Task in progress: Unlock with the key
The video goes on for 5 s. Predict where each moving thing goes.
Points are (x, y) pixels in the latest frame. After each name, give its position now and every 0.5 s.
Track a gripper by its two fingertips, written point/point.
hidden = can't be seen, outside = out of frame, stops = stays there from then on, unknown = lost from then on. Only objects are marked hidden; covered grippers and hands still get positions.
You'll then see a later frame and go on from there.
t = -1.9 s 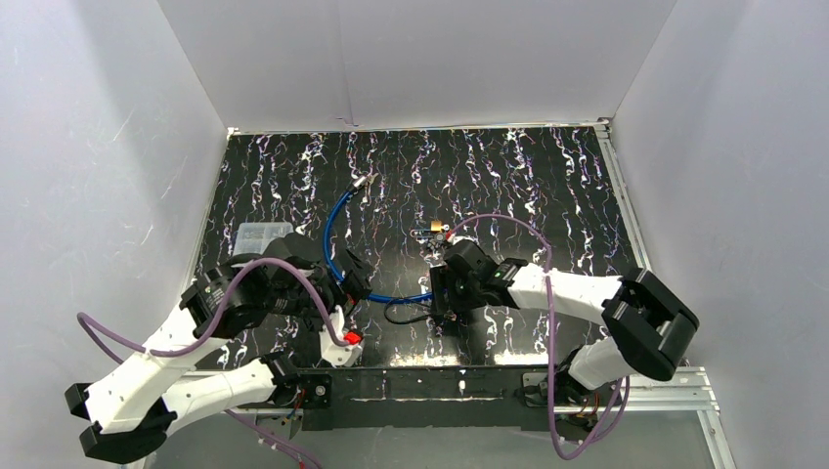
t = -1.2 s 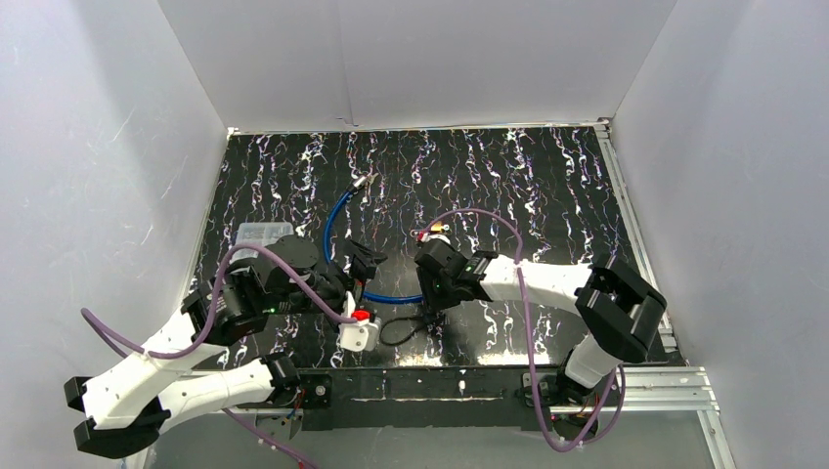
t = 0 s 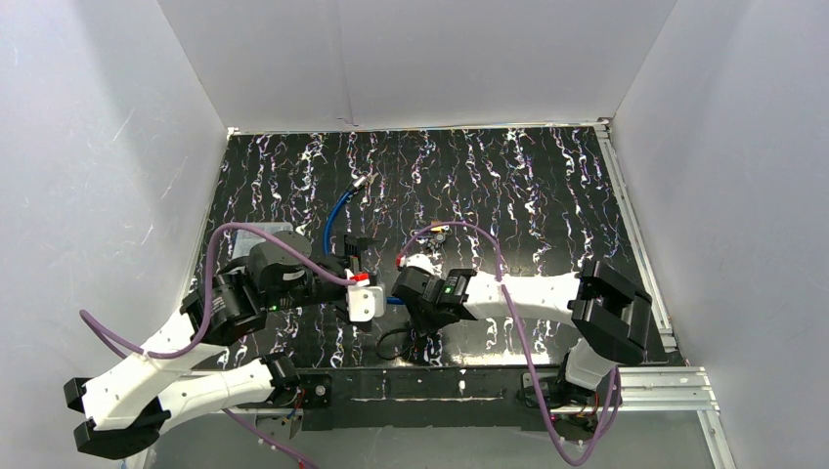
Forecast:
robot's left gripper: (384, 243)/(385, 294) (385, 237)/(387, 288) (380, 223)/(390, 275) (386, 253)/(391, 303) (411, 305)/(418, 341) (415, 311)/(426, 342) (419, 314)/(428, 341) (430, 324)/(432, 335) (430, 325)/(429, 347) (423, 324)/(419, 358) (425, 330)/(424, 352)
robot's right gripper: (422, 328)/(435, 321) (418, 329)/(428, 324) (426, 310)/(426, 310) (449, 311)/(452, 310) (481, 293)/(487, 294) (508, 280)/(515, 281) (517, 278)/(525, 279) (523, 275)/(532, 277) (526, 274)/(534, 276) stops

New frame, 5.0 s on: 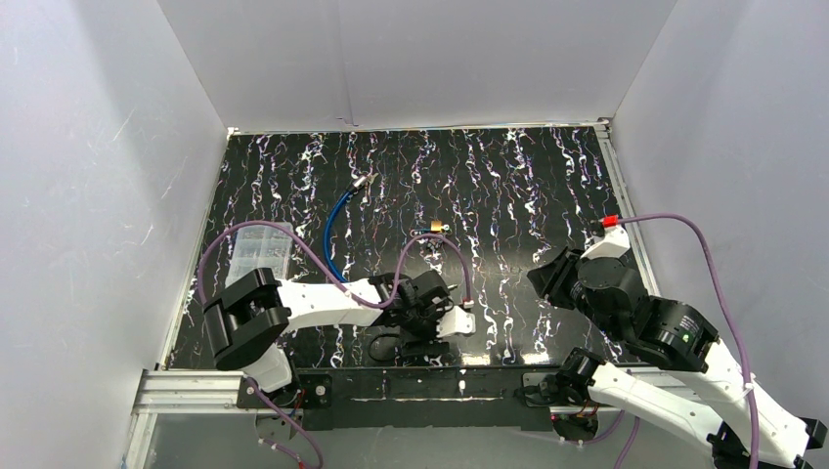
black cable padlock: (398, 346) (407, 326) (368, 251) (385, 239) (390, 236) (388, 234) (386, 231) (390, 228) hidden hidden (387, 346)
small keys on ring: hidden hidden (398, 285) (414, 282) (421, 276) (419, 276) (414, 276) (430, 294) (462, 297) (482, 287) (498, 278)
robot's left gripper: (424, 329)/(423, 355) (419, 317)/(416, 329) (401, 270)/(393, 281) (414, 266)/(404, 271) (420, 258)/(410, 263) (419, 256)/(409, 262) (419, 252)/(409, 258) (423, 250)/(412, 256) (413, 261)/(405, 270) (411, 333)/(407, 344) (422, 327)/(414, 366)
robot's right gripper: (530, 273)/(539, 275) (524, 269)/(535, 271) (482, 229)/(493, 223) (451, 261)/(455, 246) (431, 275)/(435, 264) (415, 275)/(418, 267) (409, 267)/(409, 267) (430, 281)/(430, 281) (458, 286)/(458, 286) (492, 273)/(492, 273) (497, 266)/(497, 266)

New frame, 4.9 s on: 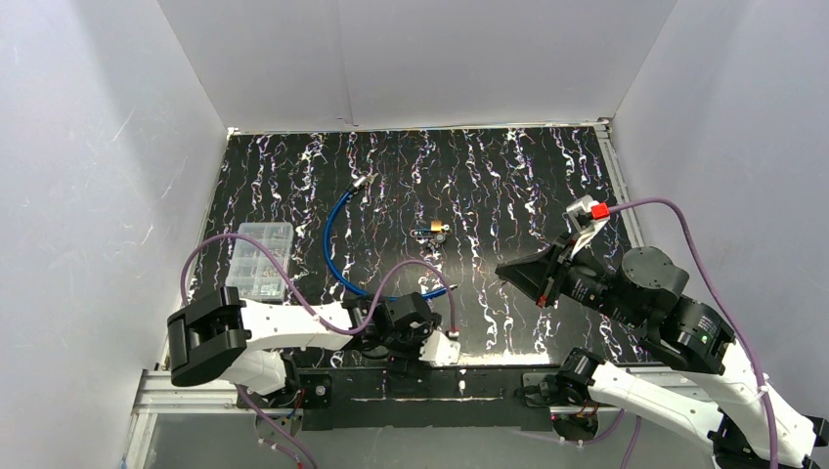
small keys on ring: (499, 279) (493, 272) (488, 266) (483, 263) (477, 261) (469, 265) hidden (422, 277) (444, 278) (449, 284) (450, 281)
robot's left gripper: (420, 332)/(414, 363) (452, 240)/(458, 293) (470, 251)/(477, 278) (475, 271)/(474, 288) (475, 268)/(475, 271) (474, 268)/(474, 269) (456, 267)/(455, 268) (414, 288)/(413, 288) (448, 272)/(447, 272) (448, 262)/(448, 262) (449, 259)/(448, 259)
robot's right gripper: (497, 266)/(497, 266) (492, 263)/(492, 263) (486, 247)/(486, 247) (481, 245)/(481, 245) (475, 245)/(475, 245) (471, 250)/(473, 246) (498, 272)/(513, 250) (497, 265)/(513, 246) (464, 276)/(475, 253) (465, 264)/(466, 247) (446, 261)/(445, 257)

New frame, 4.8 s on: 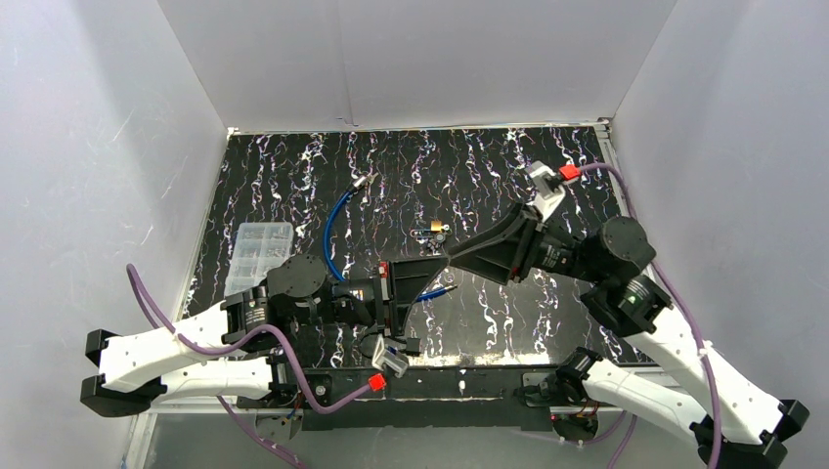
small keys on ring: (449, 281) (451, 281) (453, 279) (455, 274) (456, 273) (466, 275) (464, 276) (468, 283) (466, 288) (459, 288) (458, 287)
robot's left gripper: (448, 262)/(448, 262) (449, 258)/(449, 258) (449, 257)/(449, 257) (455, 252)/(455, 252) (455, 247)/(455, 247) (441, 233)/(422, 238) (422, 216)/(413, 269) (438, 250)/(441, 291) (450, 267)/(442, 300) (454, 266)/(453, 282) (453, 275)/(453, 278)
robot's right gripper: (451, 257)/(450, 249) (451, 262)/(449, 254) (460, 251)/(456, 243) (454, 257)/(451, 254) (453, 259)/(453, 259) (462, 258)/(462, 258) (460, 264)/(460, 264) (469, 273)/(469, 273) (463, 276)/(463, 276) (455, 279)/(455, 279) (453, 276)/(453, 276)

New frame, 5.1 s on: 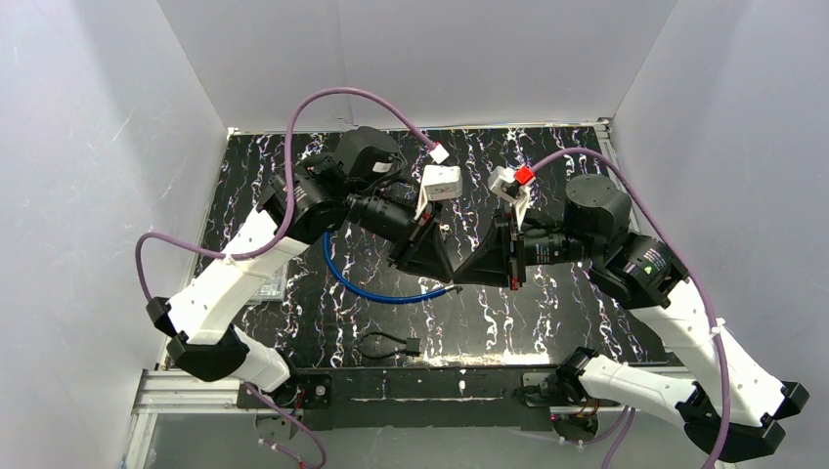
black cable padlock: (387, 346) (387, 346) (387, 346) (387, 346) (387, 346) (387, 346) (387, 346) (387, 346) (387, 346) (369, 288) (358, 238)
small keys on ring: (457, 286) (457, 285) (457, 279) (453, 282) (456, 291) (476, 308) (490, 317) (494, 319) (496, 319) (479, 301) (460, 285)
robot's left gripper: (452, 275)/(452, 280) (452, 275)/(452, 276) (452, 270)/(452, 271) (451, 270)/(451, 271) (448, 246)/(447, 289) (391, 315)/(382, 358) (403, 325)/(396, 365) (412, 328)/(408, 368) (415, 348)/(412, 361) (422, 320)/(418, 332) (390, 248)/(385, 260)
robot's right gripper: (453, 275)/(453, 275) (452, 276)/(452, 276) (457, 282)/(458, 273) (449, 271)/(449, 271) (455, 278)/(455, 278) (482, 307)/(482, 307) (491, 309)/(491, 309) (497, 310)/(497, 310) (499, 309)/(499, 309) (489, 305)/(489, 305) (459, 273)/(459, 273)

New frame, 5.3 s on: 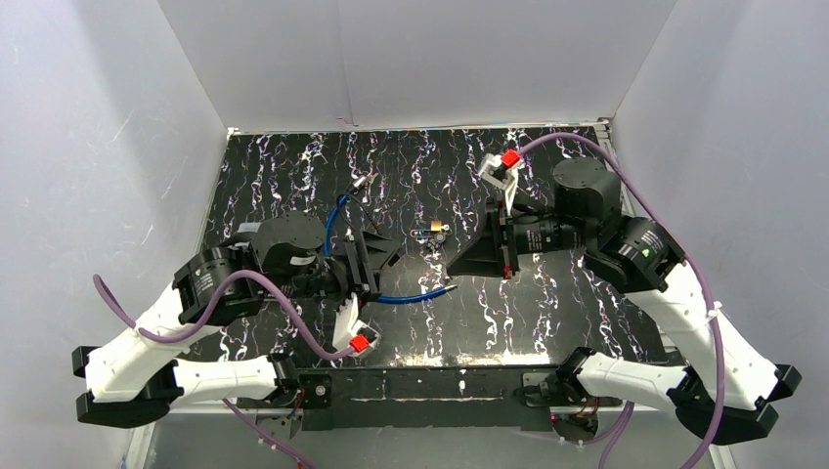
black cable padlock: (365, 229) (367, 214) (366, 205) (373, 207) stops
small keys on ring: (448, 279) (427, 273) (426, 261) (423, 256) (419, 255) (419, 257) (422, 258) (426, 259) (421, 258) stops
robot's left gripper: (399, 247)/(391, 256) (403, 230)/(394, 241) (403, 221)/(395, 234) (411, 221)/(404, 234) stops
robot's right gripper: (447, 268)/(447, 268) (424, 263)/(424, 263) (425, 250)/(425, 250) (419, 244)/(419, 244) (418, 243)/(418, 243) (418, 245)/(418, 245) (420, 245)/(420, 245) (425, 247)/(425, 247) (419, 246)/(419, 246) (418, 243)/(418, 243) (415, 240)/(415, 240)

